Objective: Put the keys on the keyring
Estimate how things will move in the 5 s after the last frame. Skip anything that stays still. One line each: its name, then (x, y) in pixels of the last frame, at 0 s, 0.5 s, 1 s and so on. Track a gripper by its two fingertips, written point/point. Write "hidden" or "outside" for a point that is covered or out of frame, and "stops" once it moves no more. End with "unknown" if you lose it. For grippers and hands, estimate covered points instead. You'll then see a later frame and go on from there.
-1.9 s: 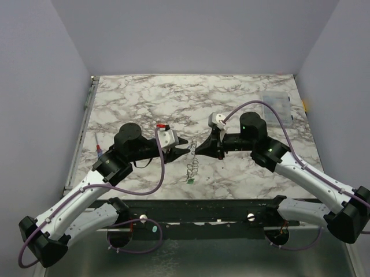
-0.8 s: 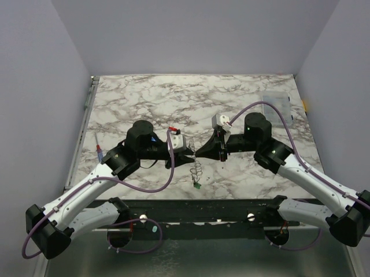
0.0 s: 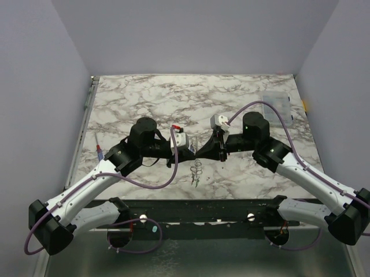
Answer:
metal keyring plate with rings: (197, 158) (197, 156) (197, 155) (200, 153) (201, 151) (202, 150) (205, 151) (206, 153) (203, 153) (200, 153) (197, 153)
key with green tag: (195, 181) (195, 179) (194, 180) (202, 180) (204, 177) (206, 175) (210, 177) (213, 179) (205, 177) (201, 177) (200, 176)
robot's left gripper: (196, 157)/(196, 157) (196, 155)/(196, 155) (196, 155)/(196, 155) (200, 154)/(200, 154) (201, 152)/(201, 152) (201, 152)/(201, 152) (202, 152)/(202, 152) (202, 154)/(202, 154) (201, 152)/(201, 152) (198, 152)/(198, 152) (194, 156)/(194, 156)
robot's right gripper: (195, 155)/(195, 155) (198, 160)/(197, 149) (201, 158)/(201, 147) (200, 155)/(200, 148) (201, 152)/(201, 150) (201, 150)/(201, 150) (199, 150)/(199, 148) (199, 153)/(199, 147) (200, 153)/(200, 147) (196, 159)/(194, 140) (194, 163)/(191, 141)

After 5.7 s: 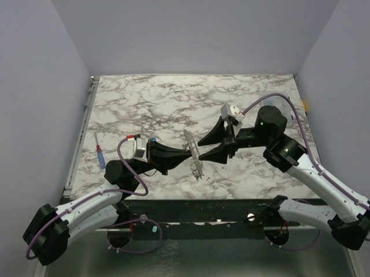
metal keyring plate with rings: (193, 153) (193, 154) (195, 152) (196, 152) (195, 148) (185, 161) (192, 162) (199, 167) (205, 173) stops
key with green tag: (198, 176) (197, 177) (198, 175) (203, 173) (204, 168) (167, 169) (202, 182) (209, 191) (209, 198) stops
key with dark blue tag: (185, 145) (186, 148) hidden hidden hidden (197, 158) (187, 164) (186, 169) (186, 173) stops
robot's left gripper: (191, 152)/(191, 152) (191, 153)/(191, 153) (193, 152)/(193, 152) (193, 152)/(193, 152) (192, 147)/(192, 148) (186, 140)/(190, 153) (177, 132)/(185, 145) (174, 129)/(184, 138) (170, 132)/(183, 141) (153, 135)/(167, 141) (147, 135)/(160, 140)
robot's right gripper: (199, 157)/(197, 145) (193, 154)/(192, 147) (193, 154)/(191, 147) (190, 151)/(190, 148) (189, 146)/(189, 146) (191, 151)/(191, 151) (195, 155)/(195, 155) (200, 162)/(200, 162) (197, 151)/(199, 148) (200, 176)/(206, 169) (206, 182)/(208, 173)

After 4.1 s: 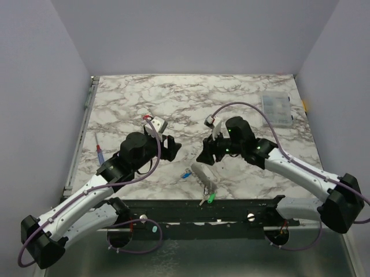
metal keyring plate with rings: (204, 176) (204, 176) (204, 176) (204, 176) (204, 176) (204, 176) (204, 176) (204, 176) (203, 176) (201, 174) (197, 169)
key with green tag: (209, 199) (209, 199) (209, 199) (209, 199) (209, 199) (209, 199) (209, 199) (209, 199) (209, 199) (207, 197) (198, 189)
key with dark blue tag: (186, 174) (186, 174) (186, 174) (186, 174) (186, 174) (186, 174) (186, 174) (186, 174) (185, 174) (186, 171) (191, 164)
robot's left gripper: (167, 136)/(181, 143) (151, 135)/(165, 141) (147, 136)/(160, 140) (147, 134)/(158, 138) (147, 134)/(158, 138) (147, 135)/(158, 138) (147, 135)/(158, 138) (147, 135)/(157, 138) (147, 135)/(157, 138) (146, 134)/(157, 138) (151, 135)/(161, 139)
robot's right gripper: (197, 160)/(202, 153) (201, 176)/(206, 168) (203, 179)/(204, 170) (199, 178)/(199, 171) (200, 180)/(200, 174) (201, 180)/(200, 174) (200, 181)/(200, 175) (199, 181)/(199, 177) (199, 182)/(199, 180) (198, 180)/(198, 180) (199, 175)/(199, 175)

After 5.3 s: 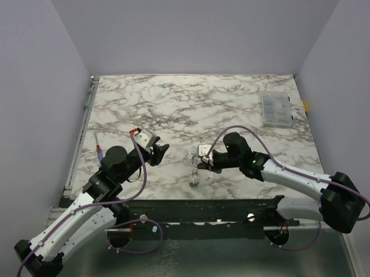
metal keyring plate with rings: (195, 166) (196, 165) (197, 164) (197, 163) (198, 162) (198, 161) (195, 158) stops
key with green tag: (193, 184) (188, 182) (193, 182) (199, 180) (195, 180) (196, 182) (190, 178) (190, 180) (187, 177) (193, 179) (193, 180)
key with dark blue tag: (194, 160) hidden (190, 154) (191, 156) hidden (195, 154) hidden (192, 152) hidden (191, 149) (190, 150)
robot's left gripper: (161, 138)/(169, 145) (181, 149)/(185, 158) (194, 147)/(195, 157) (195, 152)/(196, 161) (196, 156)/(197, 164) (197, 159)/(197, 160) (196, 158)/(196, 158) stops
robot's right gripper: (197, 167)/(197, 167) (197, 160)/(197, 160) (196, 162)/(196, 162) (197, 161)/(197, 161) (197, 160)/(197, 160) (197, 159)/(197, 159) (197, 162)/(198, 153) (198, 162)/(199, 155) (196, 163)/(197, 154) (195, 159)/(196, 155) (195, 157)/(195, 157)

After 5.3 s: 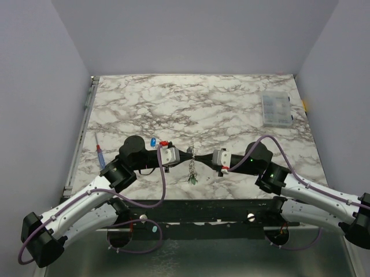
metal keyring plate with rings: (193, 160) (193, 159) (194, 158) (193, 158) (194, 158) (193, 161) (196, 154) (200, 153) (202, 153) (201, 155) (200, 157)
key with green tag: (193, 180) (194, 180) (195, 180) (191, 180) (189, 178) (200, 180) (190, 171) (186, 166) (192, 169) (196, 174) (195, 177)
key with dark blue tag: (190, 151) (190, 150) (190, 150) (191, 150) (193, 150) (180, 152) (190, 145) hidden hidden hidden hidden
robot's left gripper: (194, 157)/(194, 157) (194, 157)/(194, 157) (194, 157)/(194, 157) (194, 157)/(194, 157) (194, 157)/(194, 157) (190, 145)/(194, 167) (174, 141)/(185, 157) (162, 136)/(174, 139) (155, 141)/(164, 137) (151, 138)/(157, 132) (151, 146)/(157, 141)
robot's right gripper: (194, 156)/(194, 156) (195, 160)/(196, 151) (195, 158)/(196, 152) (195, 160)/(195, 155) (194, 157)/(194, 157) (194, 157)/(194, 157) (196, 153)/(196, 153) (200, 152)/(200, 152) (202, 151)/(202, 151) (202, 152)/(202, 152) (201, 154)/(201, 154)

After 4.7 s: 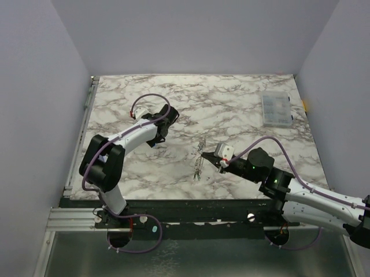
metal keyring plate with rings: (201, 156) (200, 158) (199, 159) (198, 160) (198, 161) (197, 163) (197, 163) (198, 162) (197, 160) (195, 164) (194, 166)
key with green tag: (197, 175) (194, 178) (191, 177) (187, 177) (188, 178) (188, 181) (189, 181) (189, 180) (189, 178) (186, 184) (188, 186)
key with bright blue tag: (154, 141) hidden hidden hidden hidden hidden hidden (158, 123) (168, 124) (178, 127) (185, 134)
robot's left gripper: (150, 142)/(157, 135) (151, 147)/(157, 141) (151, 148)/(154, 144) (151, 146)/(153, 145) (151, 145)/(151, 145) (148, 141)/(148, 141) (153, 133)/(153, 133) (158, 128)/(158, 128) (168, 128)/(168, 128) (177, 131)/(177, 131) (182, 137)/(182, 137)
robot's right gripper: (202, 153)/(202, 153) (201, 155)/(201, 155) (200, 157)/(200, 157) (199, 159)/(199, 159) (198, 160)/(198, 160) (197, 161)/(197, 161) (198, 162)/(198, 162) (198, 161)/(198, 161) (197, 159)/(197, 159) (195, 165)/(195, 165) (194, 165)/(194, 165)

